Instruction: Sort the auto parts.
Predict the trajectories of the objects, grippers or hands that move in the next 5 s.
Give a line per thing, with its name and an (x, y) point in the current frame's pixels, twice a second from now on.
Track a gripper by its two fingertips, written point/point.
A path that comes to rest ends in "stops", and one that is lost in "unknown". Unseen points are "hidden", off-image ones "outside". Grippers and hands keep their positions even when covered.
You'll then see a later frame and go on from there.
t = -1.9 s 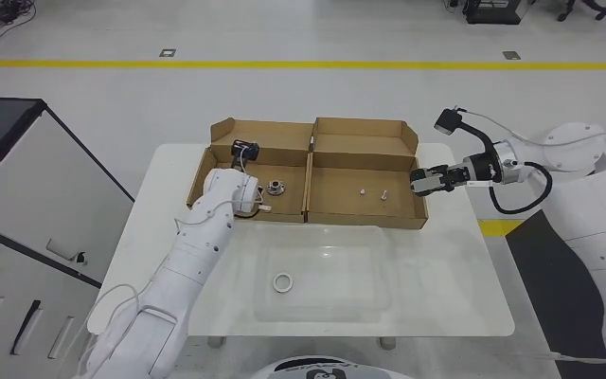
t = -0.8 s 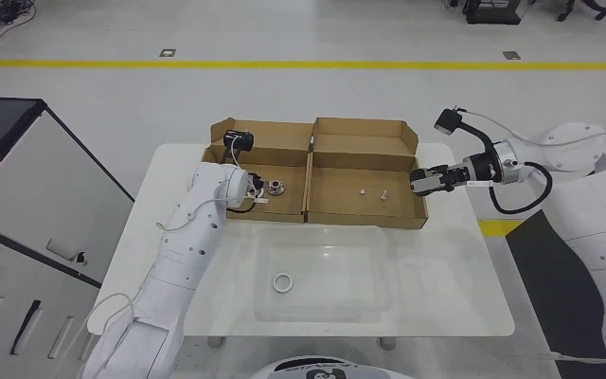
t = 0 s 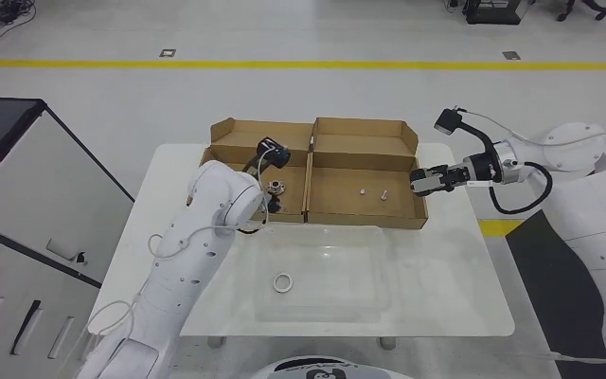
robot's left gripper: (242, 179)/(287, 212) (257, 186)/(294, 230) (269, 202)/(298, 253) (269, 220)/(285, 279) (268, 227)/(283, 286) (288, 241)/(289, 303) (291, 240)/(293, 300) (288, 241)/(290, 299) (287, 260)/(288, 287) (284, 259)/(284, 286) (292, 268)/(292, 294)

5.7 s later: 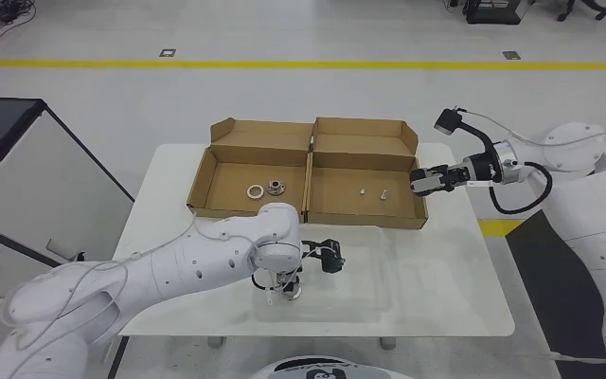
white ring: (292, 291) (292, 291) (292, 291) (292, 291) (292, 291) (296, 287) (301, 276) (302, 272) (306, 273) (314, 265) (312, 243)
robot's left gripper: (290, 269)/(290, 292) (291, 271)/(291, 294) (291, 271)/(291, 292) (291, 273)/(291, 293) (290, 275)/(290, 293) (294, 282)/(294, 283) (304, 264)/(304, 265) (304, 264)/(304, 265) (304, 264)/(304, 265) (325, 260)/(324, 261) (320, 240)/(319, 241)

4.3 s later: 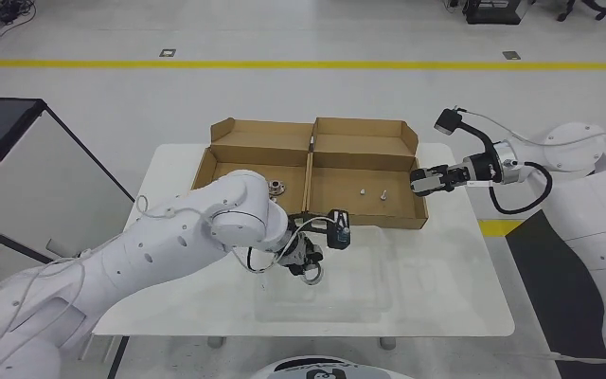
white ring: (312, 274) (318, 253) (302, 227) (285, 203) (266, 196) (248, 194) (212, 181) (180, 178) (188, 184) (198, 187) (222, 196)
robot's left gripper: (313, 265)/(313, 266) (324, 245)/(324, 246) (319, 227)/(319, 228) (294, 191)/(294, 192) (293, 190)/(292, 190) (291, 189)/(291, 190) (237, 171)/(236, 171) (213, 168)/(212, 169) (250, 190)/(248, 191) (208, 168)/(207, 168) (249, 188)/(247, 189)

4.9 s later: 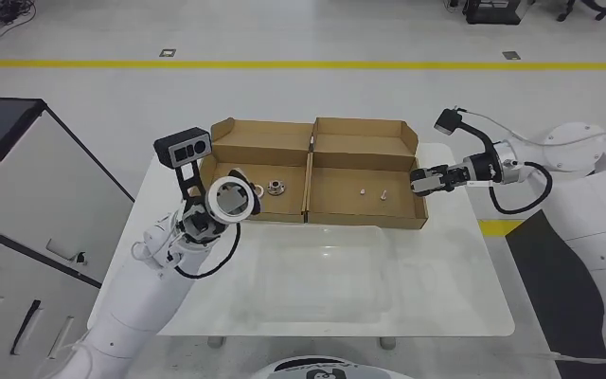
white ring: (231, 199) (188, 182) (188, 182) (239, 163) (290, 143) (303, 114) (310, 115) (284, 128) (267, 141) (259, 149) (253, 158)
robot's left gripper: (252, 189)/(250, 190) (213, 170)/(211, 171) (213, 170)/(211, 171) (213, 167)/(211, 168) (305, 136)/(305, 136) (312, 110)/(312, 110) (306, 112)/(306, 112) (279, 126)/(279, 126) (261, 137)/(262, 137) (255, 147)/(256, 147) (246, 154)/(247, 155)

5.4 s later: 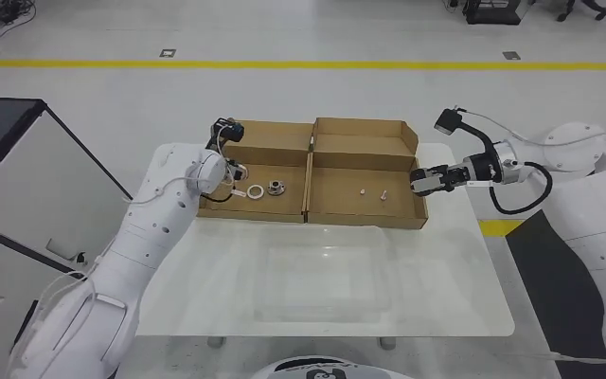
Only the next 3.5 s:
white ring: (240, 173) (233, 180) (228, 186) stops
robot's left gripper: (233, 172)/(234, 172) (224, 180)/(225, 180) (222, 183)/(222, 183) (216, 182)/(229, 186) (207, 170)/(237, 180) (210, 151)/(256, 168) (214, 151)/(247, 174) (212, 148)/(231, 175)

